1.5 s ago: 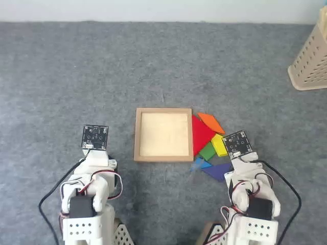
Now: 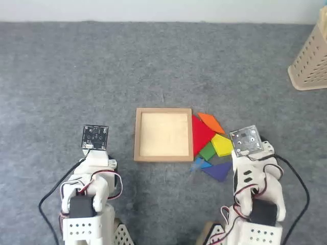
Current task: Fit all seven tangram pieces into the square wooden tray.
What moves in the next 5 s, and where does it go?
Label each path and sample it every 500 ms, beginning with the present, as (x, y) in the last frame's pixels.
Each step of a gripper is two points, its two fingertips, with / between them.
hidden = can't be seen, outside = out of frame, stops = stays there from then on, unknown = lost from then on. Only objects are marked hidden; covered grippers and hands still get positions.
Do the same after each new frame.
square wooden tray: (164, 135) (164, 135) (164, 135) (163, 135) (160, 135) (157, 134) stops
large yellow triangle: (220, 143) hidden hidden hidden hidden (222, 130) (222, 130) (221, 131) hidden (223, 136) (213, 136)
large red triangle: (201, 135) (201, 135) (201, 135) (200, 134) (199, 133) (197, 133) (197, 133) (198, 132) (202, 128) stops
orange parallelogram: (211, 123) hidden hidden hidden hidden (228, 110) (228, 109) hidden hidden (229, 109) (229, 109)
green square: (207, 150) (207, 150) (207, 150) (206, 150) (201, 149) (196, 146) (196, 146) (195, 146) (194, 146) (194, 146) hidden
right gripper: (261, 141)/(256, 143) (246, 136)/(240, 143) (232, 131)/(223, 142) (228, 128)/(215, 142) (232, 128)/(218, 140) (236, 126)/(224, 134) (235, 122)/(223, 128) (225, 124)/(211, 129) (227, 128)/(216, 132) (227, 129)/(219, 131) (217, 129)/(210, 131)

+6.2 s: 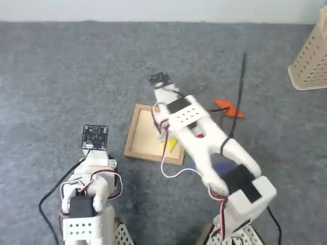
square wooden tray: (157, 134) (157, 134) (157, 134) (157, 134) (157, 134) (155, 136) (154, 136) (155, 136) (164, 135) (170, 135) (171, 134)
large yellow triangle: (171, 135) (162, 135) (153, 134) (149, 133) (149, 132) (142, 133) (139, 134) (141, 133) (150, 134) (157, 133) (158, 133)
large red triangle: (202, 128) (203, 127) (205, 127) (205, 127) (205, 127) (205, 127) (205, 127) (210, 127) (219, 127) (224, 128) (226, 129)
right gripper: (176, 128)/(169, 131) (168, 129)/(161, 133) (161, 130)/(153, 135) (162, 129)/(152, 135) (170, 129)/(158, 134) (163, 132)/(152, 137) (168, 123)/(153, 129) (189, 129)/(172, 135) (208, 130)/(191, 134) (206, 127)/(188, 132) (192, 126)/(173, 132)

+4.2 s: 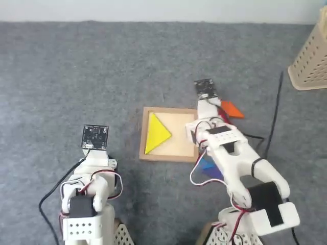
right gripper: (215, 128)/(197, 132) (200, 126)/(182, 132) (186, 125)/(167, 132) (174, 127)/(156, 135) (181, 119)/(164, 125) (211, 115)/(193, 118) (234, 122)/(215, 123) (233, 125)/(214, 127) (232, 124)/(214, 127) (233, 124)/(215, 127) (234, 126)/(216, 129)

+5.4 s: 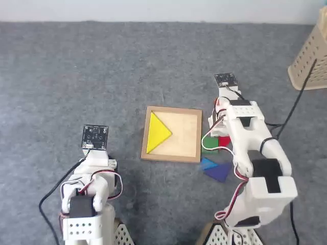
large red triangle: (226, 131) (226, 131) (226, 132) (225, 133) (223, 133) (221, 133) (221, 133) (220, 133) (219, 133) (222, 134) (229, 134)
green square: (210, 145) (210, 145) (209, 145) (208, 145) (208, 147) (207, 149) (207, 149) (207, 149) (206, 149) stops
small brown triangle: hidden hidden (215, 119) (215, 119) (211, 120) (207, 121) stops
right gripper: (235, 128)/(217, 131) (235, 128)/(218, 130) (236, 128)/(218, 130) (239, 127)/(222, 129) (234, 128)/(217, 131) (226, 131)/(210, 135) (227, 130)/(211, 134) (227, 129)/(211, 133) (224, 129)/(209, 133) (230, 128)/(216, 132) (238, 127)/(224, 130)

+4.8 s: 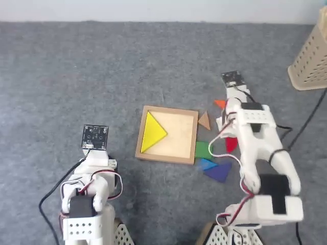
large red triangle: (229, 134) (227, 134) (225, 135) (219, 136) (218, 137) (218, 137) (216, 141) (218, 143) (229, 147) (228, 147) (225, 145)
green square: (204, 150) (204, 150) (204, 150) (204, 150) (204, 150) (204, 150) (202, 155) (200, 157) stops
small blue triangle: (207, 164) (207, 164) (207, 164) (207, 164) (207, 164) (207, 164) (205, 170) stops
right gripper: (239, 127)/(225, 130) (236, 128)/(223, 131) (233, 130)/(220, 133) (225, 131)/(214, 134) (228, 130)/(215, 133) (226, 131)/(212, 136) (220, 136)/(206, 141) (222, 137)/(211, 141) (236, 136)/(226, 138) (236, 139)/(228, 141) (231, 139)/(223, 141)

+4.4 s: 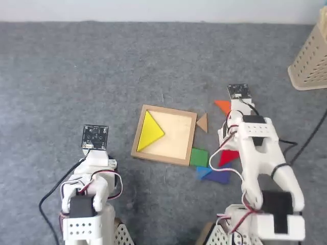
large red triangle: (229, 147) (226, 145) (223, 143) (219, 136) (178, 131) (164, 140) (159, 144) (160, 146) (163, 148) stops
right gripper: (237, 139)/(228, 141) (232, 139)/(224, 141) (226, 139)/(220, 140) (223, 129)/(216, 131) (181, 125)/(175, 130) (165, 137)/(162, 143) (160, 140)/(158, 147) (161, 141)/(160, 148) (162, 141)/(161, 151) (163, 140)/(161, 152) (165, 137)/(162, 150)

